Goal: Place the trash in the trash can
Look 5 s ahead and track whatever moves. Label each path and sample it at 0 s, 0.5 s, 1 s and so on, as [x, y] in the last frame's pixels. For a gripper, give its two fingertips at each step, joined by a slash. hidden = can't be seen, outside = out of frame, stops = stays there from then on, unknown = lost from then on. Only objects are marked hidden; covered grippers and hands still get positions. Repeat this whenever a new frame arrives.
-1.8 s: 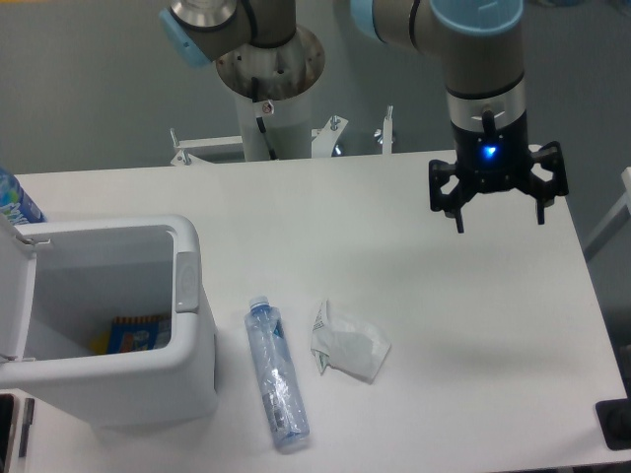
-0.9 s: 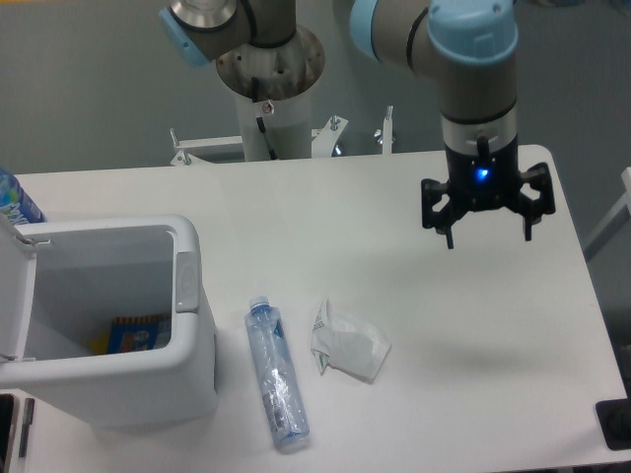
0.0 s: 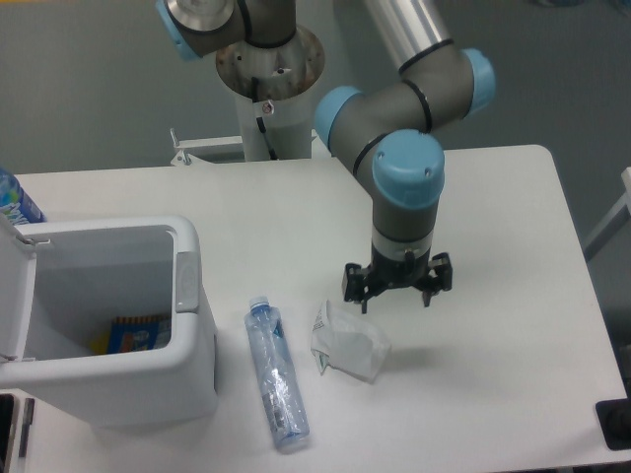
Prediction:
crumpled white wrapper: [349, 344] [349, 344] [350, 344] [351, 345] [375, 358] [425, 368] [436, 358] [397, 341] [238, 318] [175, 325] [120, 332]
gripper: [423, 303]/[366, 310] [397, 330]/[343, 339] [381, 340]/[350, 345] [374, 341]/[358, 345] [371, 344]/[368, 345] [419, 362]/[417, 362] [480, 328]/[478, 329] [402, 311]/[399, 312] [208, 280]/[204, 280] [77, 269]/[73, 268] [116, 273]/[22, 250]

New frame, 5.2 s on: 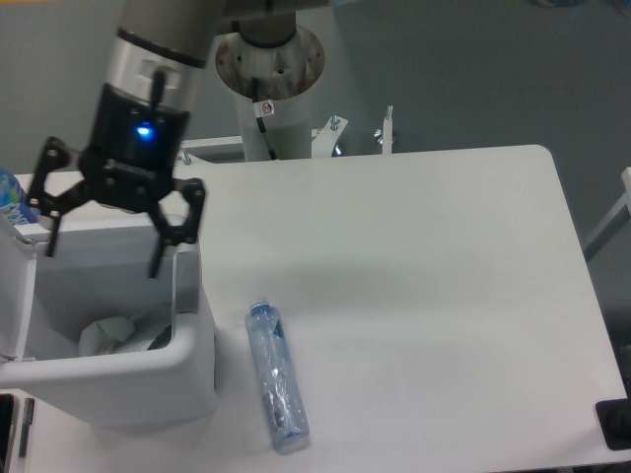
clear plastic bottle: [277, 375] [277, 375] [277, 375] [277, 375] [277, 375] [277, 375] [277, 375] [277, 375] [277, 375] [276, 373] [297, 371]
gripper: [140, 274]/[46, 254] [310, 308]/[230, 312] [385, 371]/[318, 389] [378, 396]/[320, 413] [338, 412]/[281, 425] [323, 424]/[267, 435] [312, 423]/[256, 433] [314, 421]/[259, 432] [310, 422]/[268, 431] [307, 423]/[271, 430] [306, 422]/[273, 429]

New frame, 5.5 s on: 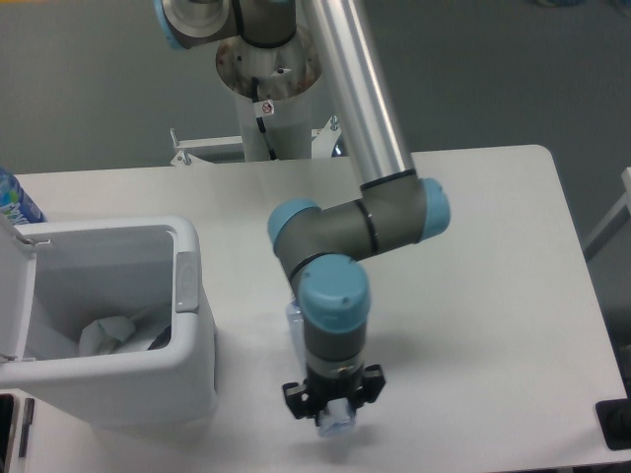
clear plastic bottle: [318, 368] [376, 362] [431, 361] [435, 334] [324, 320] [162, 319] [107, 330] [117, 340] stops
gripper: [353, 414]/[319, 421] [414, 406]/[379, 415] [498, 411]/[457, 423] [527, 373]/[477, 384] [386, 344]/[330, 348] [195, 363]/[132, 359] [132, 371]/[51, 362] [158, 363]/[55, 352] [257, 353]/[155, 350] [406, 331]/[313, 348] [537, 263]/[449, 282]

